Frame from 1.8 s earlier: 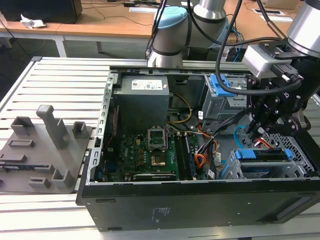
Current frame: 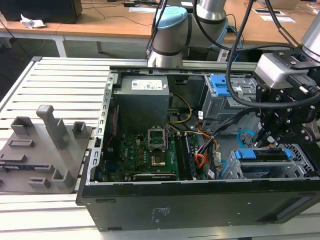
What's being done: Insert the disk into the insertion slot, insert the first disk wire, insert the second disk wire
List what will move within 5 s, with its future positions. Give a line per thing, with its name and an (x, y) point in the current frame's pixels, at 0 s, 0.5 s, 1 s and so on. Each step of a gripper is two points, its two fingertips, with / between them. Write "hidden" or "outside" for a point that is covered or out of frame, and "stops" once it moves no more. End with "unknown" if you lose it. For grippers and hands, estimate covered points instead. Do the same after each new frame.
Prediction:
gripper: (260, 141)/(262, 143) (260, 141)/(262, 143) (260, 140)/(261, 143) (261, 142)/(262, 145) (262, 145)/(264, 148) (264, 147)/(266, 150) stops

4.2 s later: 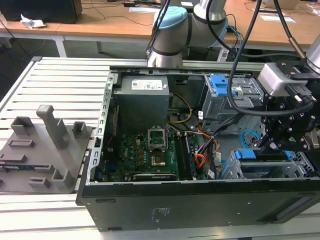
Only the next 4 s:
gripper: (264, 146)/(266, 149) (264, 147)/(265, 150) (263, 148)/(265, 151) (265, 143)/(269, 149) (270, 135)/(274, 141) (271, 137)/(273, 139) (272, 138)/(272, 138) (270, 138)/(270, 139) (268, 139)/(268, 139)

